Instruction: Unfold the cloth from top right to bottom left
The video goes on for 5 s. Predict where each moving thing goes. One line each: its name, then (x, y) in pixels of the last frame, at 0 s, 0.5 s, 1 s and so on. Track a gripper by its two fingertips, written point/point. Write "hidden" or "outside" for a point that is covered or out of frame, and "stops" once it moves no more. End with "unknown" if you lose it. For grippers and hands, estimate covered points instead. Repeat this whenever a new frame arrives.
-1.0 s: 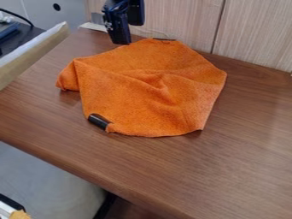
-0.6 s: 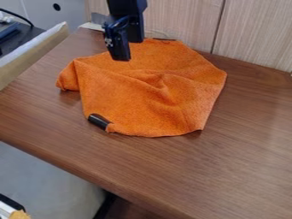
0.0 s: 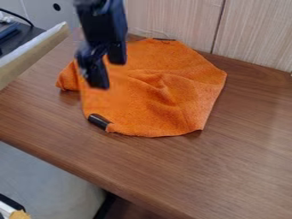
orange cloth: (145, 87) (145, 87) (145, 87) (145, 87) (145, 88) (145, 88) (144, 87) (139, 98) (138, 101) (138, 100) (139, 98)
black robot gripper: (99, 88)/(118, 64) (91, 116)/(108, 92) (88, 132)/(105, 109) (96, 129)/(106, 117) (103, 127)/(107, 122) (105, 126)/(110, 120) (108, 125)/(112, 119) (98, 151)/(103, 145) (96, 162)/(101, 155) (93, 168)/(107, 148) (94, 160)/(115, 134)

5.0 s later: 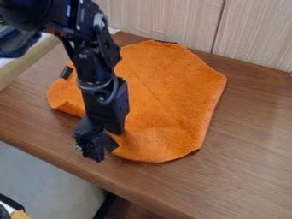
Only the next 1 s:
black robot gripper: (94, 160)/(115, 134) (99, 134)/(121, 106) (97, 121)/(120, 90)

